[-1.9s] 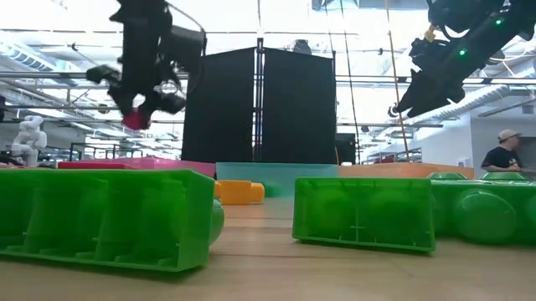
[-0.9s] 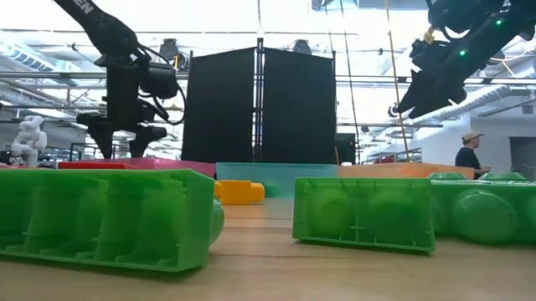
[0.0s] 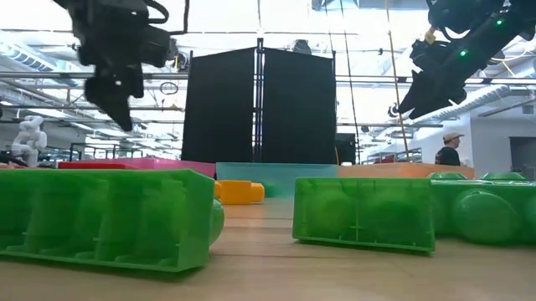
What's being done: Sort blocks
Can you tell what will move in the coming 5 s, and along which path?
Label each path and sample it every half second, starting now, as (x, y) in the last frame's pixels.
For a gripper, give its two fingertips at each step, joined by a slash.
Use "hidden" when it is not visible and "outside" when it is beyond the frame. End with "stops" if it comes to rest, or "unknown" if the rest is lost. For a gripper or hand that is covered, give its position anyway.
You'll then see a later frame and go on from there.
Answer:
red block: hidden hidden hidden hidden (35, 179) (132, 100) (161, 117) (172, 152) (172, 156) hidden hidden
robot's left gripper: (128, 113)/(141, 79) (42, 134)/(108, 112) outside/(74, 145) outside/(52, 183) (32, 175)/(63, 173) (126, 93)/(143, 91) (161, 113)/(172, 114) (164, 148)/(172, 150) (157, 148)/(171, 153) (172, 118)/(182, 114) (177, 55)/(136, 17)

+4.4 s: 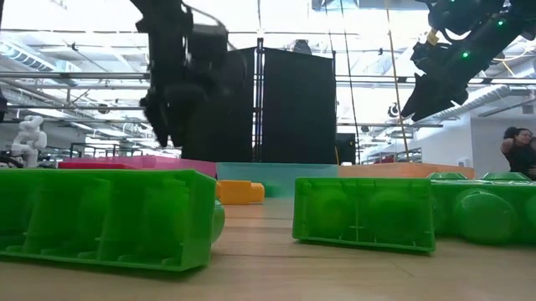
red block: (98, 184) (98, 184) (98, 184) (118, 185) (137, 185) (169, 173) (224, 122) (172, 125) hidden hidden hidden
robot's left gripper: (162, 134)/(176, 134) (183, 61)/(160, 28) (163, 45)/outside (175, 128)/(71, 114) (183, 159)/(94, 154) (178, 166)/(139, 165) (228, 91)/(232, 89) (166, 116)/(175, 116) (157, 141)/(165, 142) (140, 165)/(149, 168) (132, 167)/(141, 170)

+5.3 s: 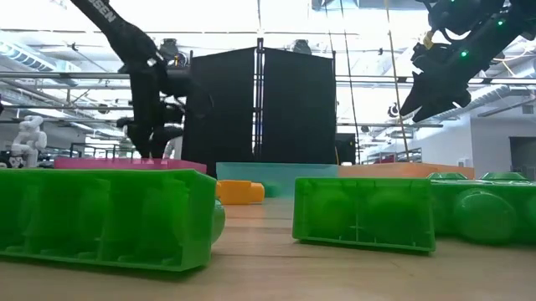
robot's left gripper: (145, 151)/(156, 155) (180, 103)/(193, 93) (170, 24)/outside (138, 86)/(84, 51) (99, 142)/(15, 128) (80, 155)/outside (25, 166)/outside (62, 146)/outside (73, 159)/outside (67, 196)/outside (110, 156)/(72, 146)

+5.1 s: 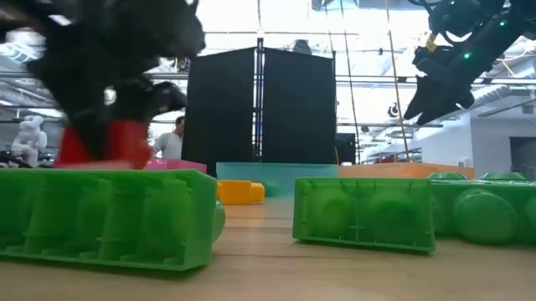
red block: (105, 146) (180, 85) (145, 118) (136, 141) hidden hidden hidden hidden hidden hidden hidden
robot's left gripper: (137, 140)/(109, 130) (178, 78)/(189, 78) (140, 110)/(153, 112) (136, 130)/(157, 133) (203, 68)/(211, 46) (175, 21)/outside (50, 47)/outside outside outside outside (138, 87)/(125, 74)

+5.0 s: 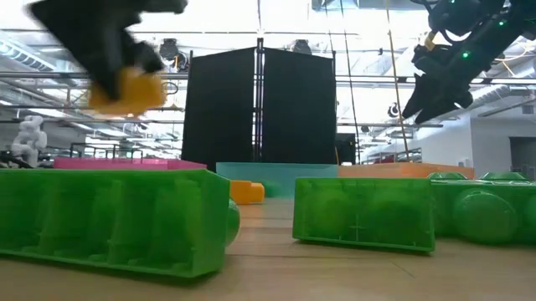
orange block: (126, 92) (277, 12) (301, 1) (315, 8) (327, 14) (328, 14) (328, 15) (335, 7) (363, 94) (384, 161) hidden
robot's left gripper: (138, 87)/(125, 74) (283, 5)/outside outside (332, 6)/outside (332, 4)/outside (332, 4)/outside (333, 4)/outside (326, 33)/(341, 4) (310, 72)/(327, 50) (309, 77)/(325, 56) (269, 91)/(279, 74)
robot's right gripper: (404, 117)/(416, 123) (378, 81)/(386, 96) outside/(366, 13) outside/(355, 22) outside/(328, 3) outside/(316, 12) (321, 1)/(318, 11) outside/(324, 3) (352, 89)/(356, 92) (371, 158)/(378, 161) (339, 102)/(354, 117)

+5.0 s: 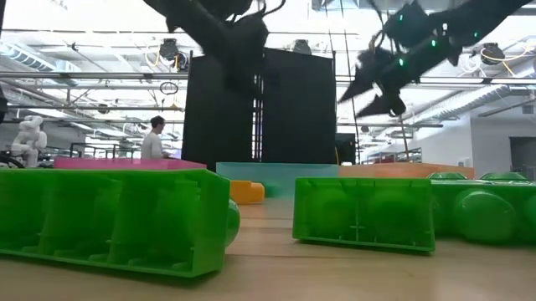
orange block: hidden hidden hidden hidden (228, 190) (262, 137) hidden hidden hidden hidden hidden
robot's left gripper: (269, 91)/(279, 74) (200, 142)/(230, 135) (210, 158)/(240, 156) (204, 181)/(233, 185) (218, 185)/(228, 185) (247, 157)/(257, 154) (304, 10)/(312, 2) outside outside outside outside
robot's right gripper: (339, 102)/(354, 117) (340, 72)/(352, 90) (343, 79)/(356, 96) (343, 80)/(356, 97) (344, 81)/(357, 98) (343, 77)/(354, 96) outside/(330, 18) outside outside outside outside

